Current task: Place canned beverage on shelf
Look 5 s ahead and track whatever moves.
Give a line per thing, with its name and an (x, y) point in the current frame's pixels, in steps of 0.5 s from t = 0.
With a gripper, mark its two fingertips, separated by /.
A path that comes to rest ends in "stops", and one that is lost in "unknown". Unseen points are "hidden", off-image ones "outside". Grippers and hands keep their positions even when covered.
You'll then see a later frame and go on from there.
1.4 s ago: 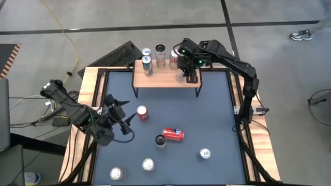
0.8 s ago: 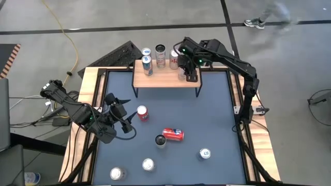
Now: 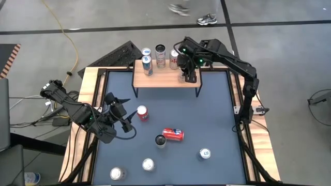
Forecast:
tall silver can with black top: (184, 71) (184, 71) (184, 71) (184, 71) (184, 71) (184, 71) (184, 71) (184, 71) (182, 71) (178, 71) (176, 71)
robot's left gripper: (132, 99)/(138, 110) (131, 99)/(138, 110) (131, 97)/(138, 108) (131, 97)/(138, 108) (131, 97)/(137, 108) (124, 96)/(131, 107) (120, 100)/(126, 112) stops
robot's right gripper: (183, 74)/(183, 65) (182, 75)/(183, 66) (182, 74)/(183, 65) (184, 72)/(185, 60) (181, 66)/(183, 53) (205, 67)/(210, 56) (194, 74)/(202, 66) (194, 71)/(195, 70) (190, 69)/(190, 69) (184, 68)/(184, 68) (189, 65)/(189, 65)

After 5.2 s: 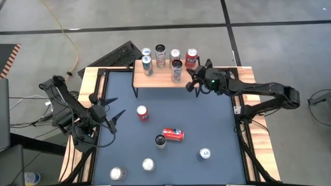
tall silver can with black top: (176, 71) (172, 70) (169, 70) (169, 70) (168, 69) stops
robot's left gripper: (119, 99)/(126, 111) (119, 99)/(126, 111) (119, 99)/(126, 111) (119, 99)/(126, 111) (119, 99)/(126, 111) (120, 98)/(127, 109) (120, 98)/(127, 109) (119, 97)/(126, 108) (115, 99)/(122, 110) (112, 95)/(118, 106) (112, 95)/(118, 106)
robot's right gripper: (187, 69)/(187, 69) (180, 74)/(180, 74) (175, 72)/(175, 72) (176, 72)/(176, 72) (173, 70)/(173, 70) (173, 68)/(173, 68) (173, 71)/(173, 71) (170, 77)/(170, 77) (169, 78)/(169, 78) (173, 75)/(173, 75) (173, 73)/(173, 73)

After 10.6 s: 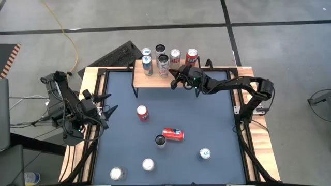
robot's right gripper: (169, 70)/(169, 70) (169, 72)/(169, 72) (168, 75)/(168, 75) (166, 73)/(166, 73) (166, 73)/(166, 73) (166, 73)/(166, 73) (166, 74)/(166, 74) (167, 72)/(167, 72) (167, 70)/(167, 70) (163, 73)/(163, 73) (168, 73)/(168, 73)

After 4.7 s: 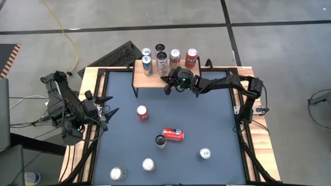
robot's left gripper: (114, 98)/(119, 109) (114, 98)/(119, 110) (114, 98)/(119, 110) (114, 98)/(119, 110) (114, 98)/(119, 109) (114, 98)/(119, 109) (117, 103)/(121, 115) (127, 119)/(129, 132) (128, 124)/(129, 137) (124, 150)/(122, 162) (117, 165)/(116, 179)
robot's right gripper: (162, 77)/(162, 77) (169, 71)/(169, 71) (167, 71)/(167, 71) (170, 69)/(170, 69) (167, 70)/(167, 70) (167, 71)/(167, 71) (174, 84)/(174, 84) (181, 117)/(181, 112) (182, 135)/(183, 125) (183, 138)/(185, 128) (183, 135)/(184, 126)

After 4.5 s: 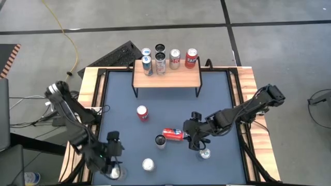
silver Diet Coke can: (118, 174) (118, 174) (118, 174) (118, 174) (118, 174) (118, 174) (118, 173) (119, 169) (122, 161) (127, 156) (137, 138)
robot's left gripper: (124, 150)/(122, 162) (117, 165)/(116, 179) (118, 166)/(117, 180) (119, 168)/(117, 183) (120, 167)/(117, 183) (120, 167)/(117, 182) (120, 166)/(116, 181) (122, 166)/(118, 179) (125, 156)/(120, 167) (132, 151)/(125, 161) (141, 132)/(135, 142)
robot's right gripper: (183, 138)/(185, 128) (183, 135)/(184, 126) (182, 135)/(183, 126) (182, 135)/(183, 126) (180, 135)/(182, 126) (180, 135)/(182, 126) (180, 135)/(182, 126) (180, 135)/(182, 126) (177, 135)/(178, 126) (175, 133)/(176, 123) (183, 128)/(184, 118)

